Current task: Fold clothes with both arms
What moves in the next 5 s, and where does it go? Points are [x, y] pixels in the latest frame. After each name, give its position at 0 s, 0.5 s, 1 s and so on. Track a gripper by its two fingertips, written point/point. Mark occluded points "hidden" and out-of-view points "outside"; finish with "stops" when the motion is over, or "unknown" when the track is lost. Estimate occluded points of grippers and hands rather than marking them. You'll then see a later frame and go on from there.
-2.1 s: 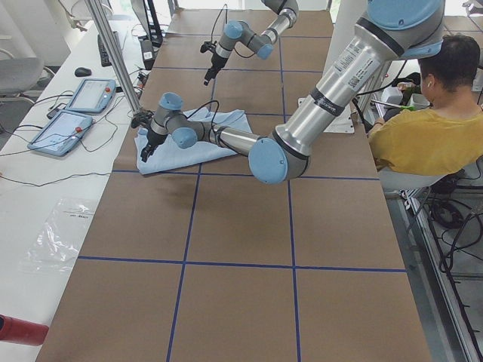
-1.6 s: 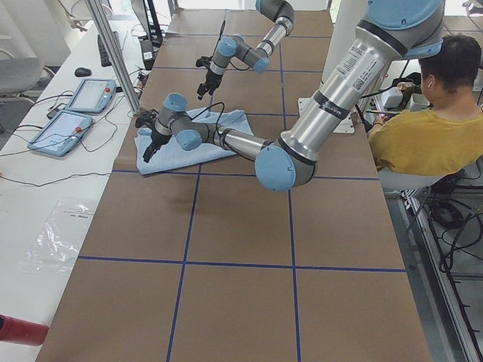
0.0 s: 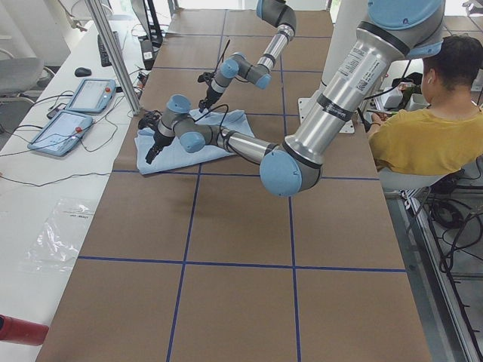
light blue shirt: [192, 140] [196, 136] [200, 131] [206, 124] [213, 117] stops
robot's right gripper: [200, 112]/[206, 109] [202, 111]/[202, 111] [207, 106]/[208, 105] [223, 93]/[224, 93] [223, 92]/[226, 89] [229, 98]/[233, 88] [248, 107]/[246, 94] [252, 109]/[248, 99] [253, 108]/[250, 103] [256, 110]/[253, 104] [255, 108]/[254, 106]

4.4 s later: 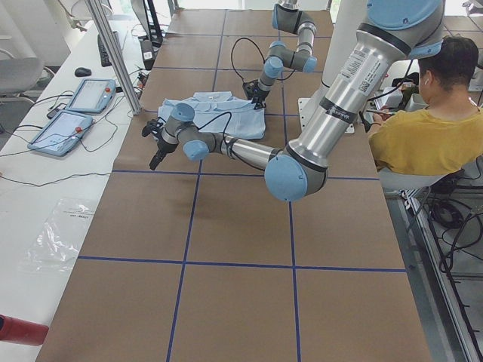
robot's left gripper: [153, 169]/[163, 156] [153, 169]/[163, 156] [153, 168]/[163, 156] [153, 168]/[163, 156] [153, 168]/[163, 156] [159, 163]/[169, 149] [206, 142]/[212, 126] [248, 135]/[249, 119] [258, 138]/[258, 124] [259, 136]/[259, 129] [258, 133]/[258, 133]
robot's right gripper: [255, 109]/[253, 104] [255, 109]/[254, 105] [252, 104]/[252, 104] [251, 90]/[251, 90] [252, 89]/[251, 85] [239, 88]/[240, 78] [233, 77]/[237, 71] stops

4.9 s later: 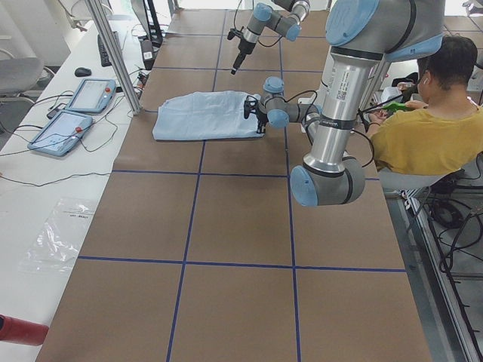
light blue shirt: [210, 116] [210, 116] [210, 116] [210, 116] [210, 116] [210, 116] [210, 116] [211, 116] [217, 114] [222, 112] [241, 112]
robot's left gripper: [258, 133]/[258, 133] [257, 132]/[257, 132] [257, 133]/[257, 132] [256, 132]/[256, 132] [256, 132]/[256, 132] [256, 132]/[256, 132] [256, 132]/[256, 132] [256, 132]/[256, 132] [257, 129]/[257, 129] [274, 104]/[274, 104] [287, 94]/[287, 94]
robot's right gripper: [232, 75]/[237, 69] [240, 81]/[247, 77] [260, 98]/[267, 96] [262, 106]/[269, 103] [261, 107]/[267, 105] [259, 107]/[265, 105] [258, 108]/[264, 106] [260, 108]/[261, 108] [258, 103]/[258, 103] [272, 78]/[272, 78] [276, 73]/[276, 73]

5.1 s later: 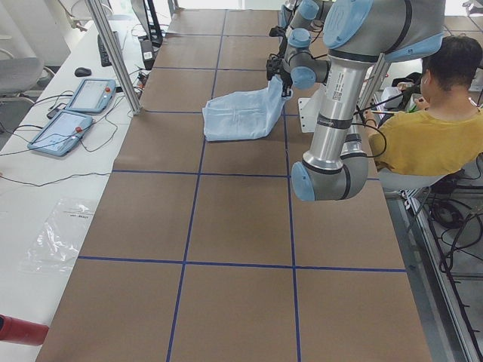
light blue shirt: [244, 112] [238, 116] [232, 117] [227, 118] [224, 118] [221, 118] stops
robot's left gripper: [283, 96]/[283, 96] [249, 111]/[249, 111] [222, 120]/[222, 120] [208, 127]/[208, 127] [198, 127]/[198, 127] [193, 132]/[193, 132] [193, 133]/[195, 124] [201, 135]/[206, 122] [200, 140]/[204, 127] [177, 143]/[181, 131] [170, 139]/[175, 127]
robot's right gripper: [272, 75]/[272, 75] [242, 88]/[242, 88] [224, 96]/[224, 96] [212, 100]/[212, 100] [206, 98]/[206, 98] [204, 100]/[204, 100] [197, 99]/[203, 96] [196, 94]/[204, 88] [198, 91]/[205, 85] stops

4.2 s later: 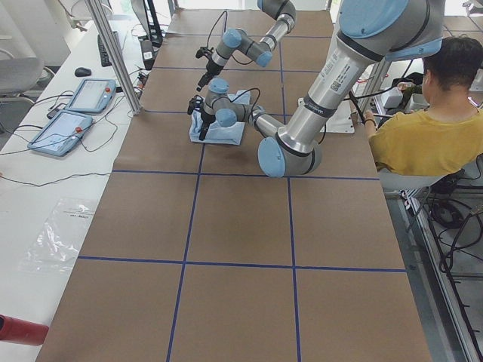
robot's left gripper: [189, 141]/[193, 129] [172, 143]/[175, 131] [176, 139]/[181, 126] [184, 139]/[190, 125] [185, 139]/[190, 125] [185, 139]/[191, 125] [189, 139]/[195, 125] [204, 136]/[213, 123] [200, 157]/[212, 143] [196, 196]/[205, 178] [210, 234]/[219, 210]
robot's right gripper: [198, 91]/[205, 85] [199, 92]/[206, 85] [209, 92]/[215, 86] [233, 98]/[238, 92] [241, 101]/[245, 94] [241, 99]/[245, 93] [226, 79]/[230, 72] [210, 41]/[213, 33] [221, 12]/[221, 4] [244, 9]/[244, 2] [249, 8]/[249, 2]

